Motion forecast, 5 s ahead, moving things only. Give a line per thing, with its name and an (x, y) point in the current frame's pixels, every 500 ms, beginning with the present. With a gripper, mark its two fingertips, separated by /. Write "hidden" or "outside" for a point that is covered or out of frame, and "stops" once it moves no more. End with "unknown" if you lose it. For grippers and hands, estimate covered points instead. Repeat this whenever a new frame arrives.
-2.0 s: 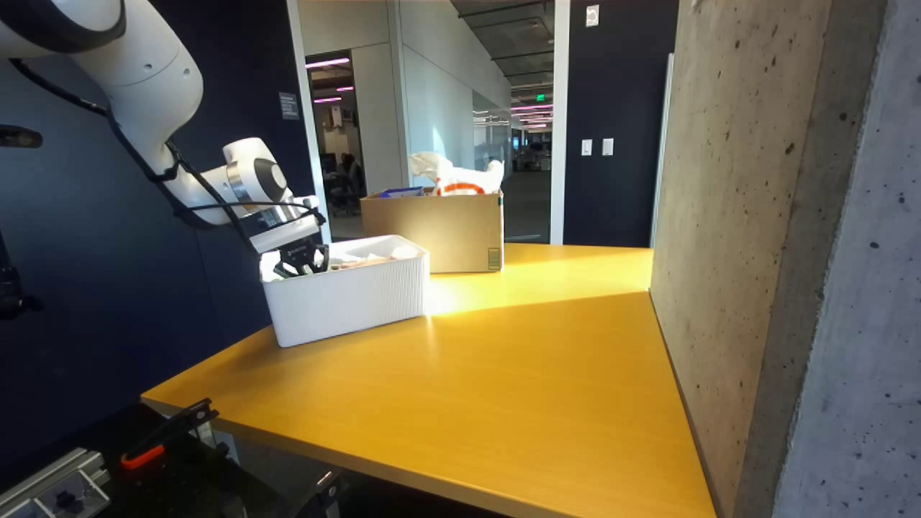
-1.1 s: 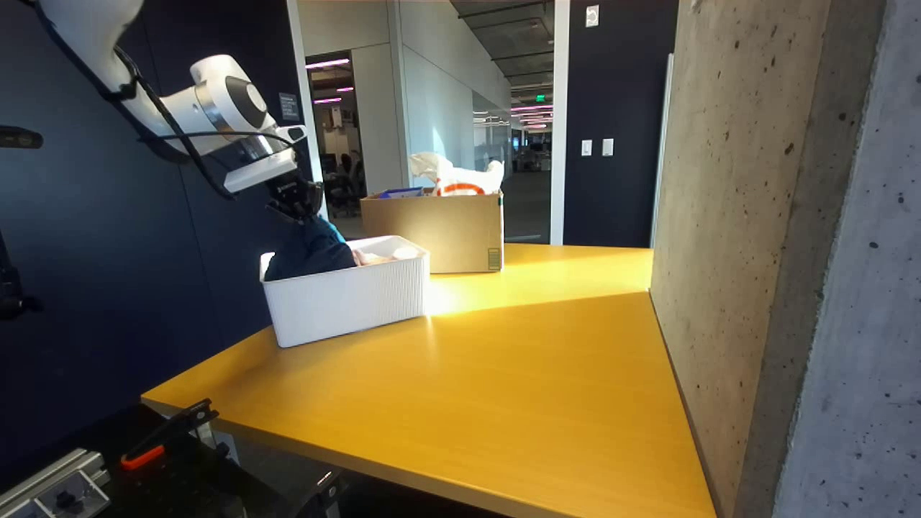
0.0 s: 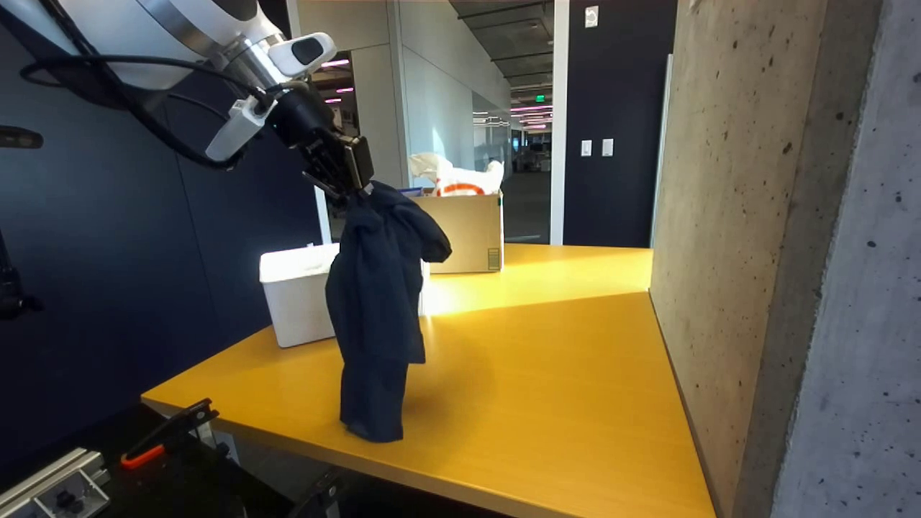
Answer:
dark navy T-shirt: (378, 299) (388, 321) (436, 358) (494, 391) (462, 368) (407, 386) stops
gripper: (377, 206)/(372, 208) (391, 233)/(386, 234) (438, 285)/(434, 284) (560, 291)/(554, 290) (462, 274)/(458, 277) (399, 250)/(383, 259) (392, 272)/(365, 281) (443, 312)/(405, 314) (437, 342)/(388, 346) (457, 351)/(404, 363) (460, 342)/(412, 356)

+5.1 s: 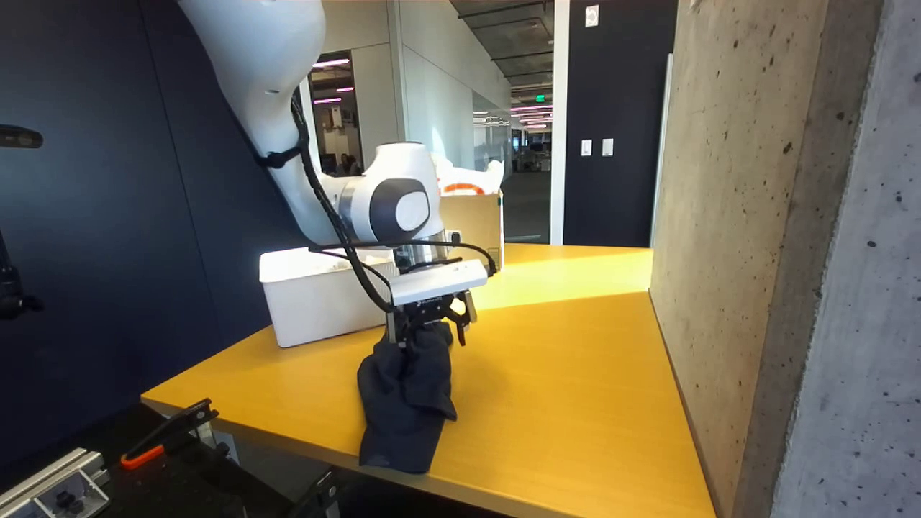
dark navy T-shirt: (406, 390) (405, 395) (401, 404) (394, 413) (394, 413) (394, 413) (387, 404) (376, 392) (366, 379) (413, 411) (471, 450)
gripper: (460, 344)/(413, 357) (454, 361)/(409, 372) (439, 376)/(393, 386) (437, 380)/(388, 391) (438, 372)/(386, 382) (436, 377)/(386, 386) (425, 382)/(403, 386) (410, 379)/(408, 379) (373, 341)/(371, 342) (457, 319)/(455, 320) (612, 322)/(581, 329)

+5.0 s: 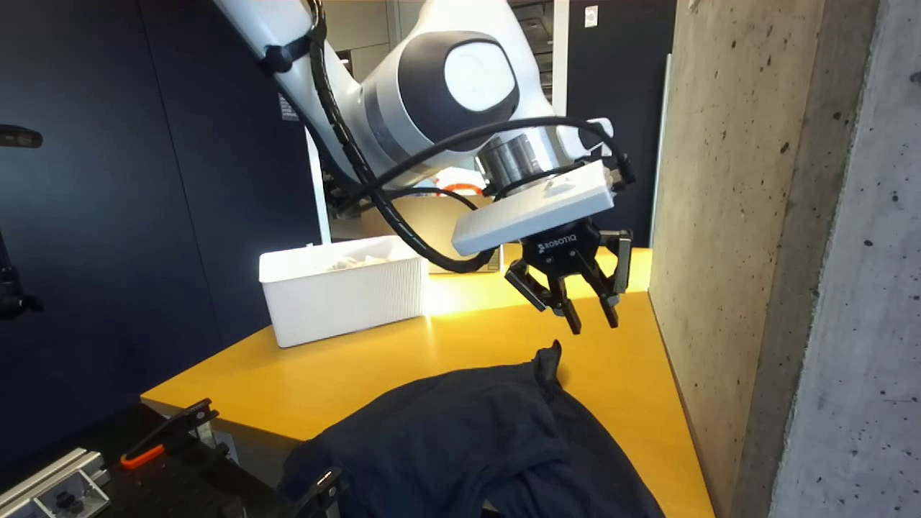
gripper: (612, 322)/(581, 329) (516, 342)/(469, 342) (459, 391)/(416, 374) (482, 393)/(434, 369) (487, 408)/(438, 376) (483, 460)/(435, 412) (501, 476)/(450, 423) (524, 480)/(472, 427) (526, 474)/(477, 425) (514, 463)/(469, 417) (493, 441)/(449, 400)

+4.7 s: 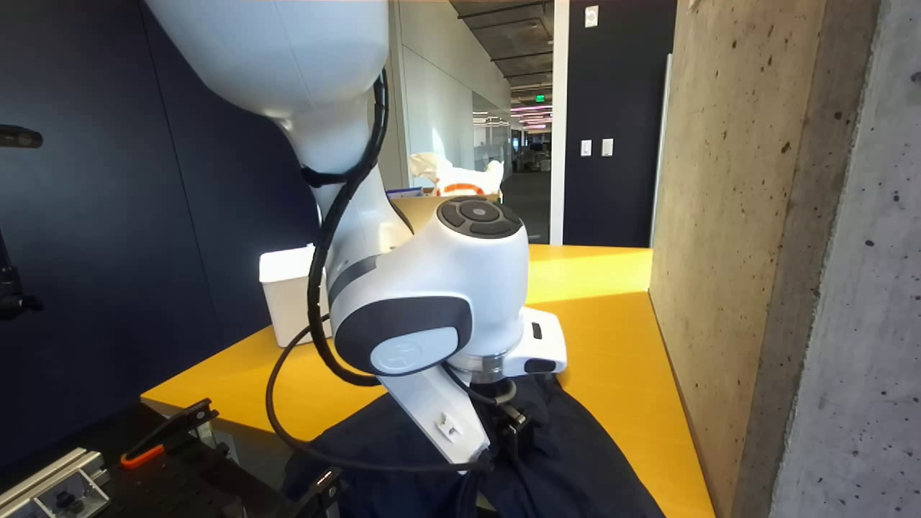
dark navy T-shirt: (471, 450) (470, 450) (469, 449) (471, 449) (479, 449) (488, 443) (505, 420) (521, 412) stops
gripper: (504, 451)/(459, 407) (490, 442)/(450, 405) (471, 437)/(457, 423) (462, 399)/(460, 398) (476, 380)/(474, 378) (504, 376)/(503, 375) (494, 251)/(493, 251) (527, 236)/(509, 234) (531, 317)/(491, 306) (477, 342)/(435, 324) (428, 377)/(390, 347)

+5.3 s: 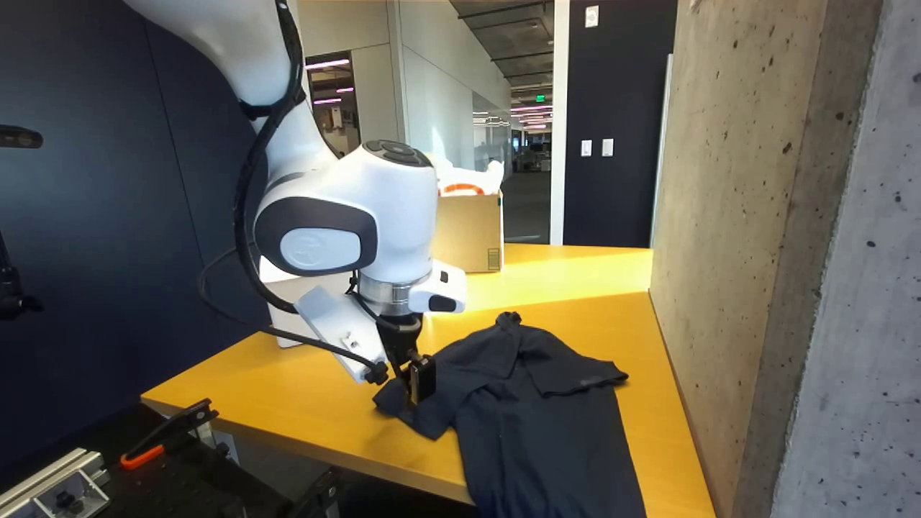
dark navy T-shirt: (521, 414) (521, 414) (521, 414) (521, 414) (521, 414) (521, 414) (521, 414) (528, 417) (539, 421) (533, 409) (531, 409)
gripper: (410, 404)/(375, 367) (442, 413)/(406, 374) (435, 428)/(401, 389) (442, 448)/(408, 405) (448, 455)/(414, 412) (443, 450)/(419, 421) (432, 427)/(427, 422) (424, 425)/(423, 424) (451, 416)/(450, 415) (430, 304)/(429, 304) (408, 228)/(403, 228)

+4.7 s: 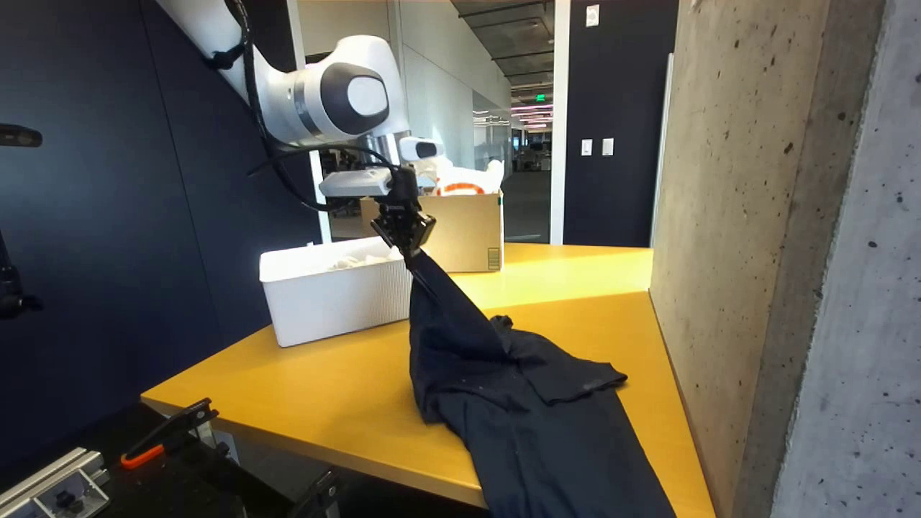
dark navy T-shirt: (530, 403) (532, 412) (532, 413) (532, 413) (532, 413) (532, 413) (532, 413) (532, 413) (528, 411) (515, 408) (507, 404)
gripper: (416, 270)/(415, 270) (422, 235)/(409, 236) (451, 280)/(418, 278) (444, 338)/(408, 321) (468, 362)/(432, 336) (482, 390)/(447, 360) (476, 418)/(444, 386) (488, 416)/(455, 385) (484, 398)/(452, 374) (473, 392)/(443, 371) (472, 377)/(443, 360)

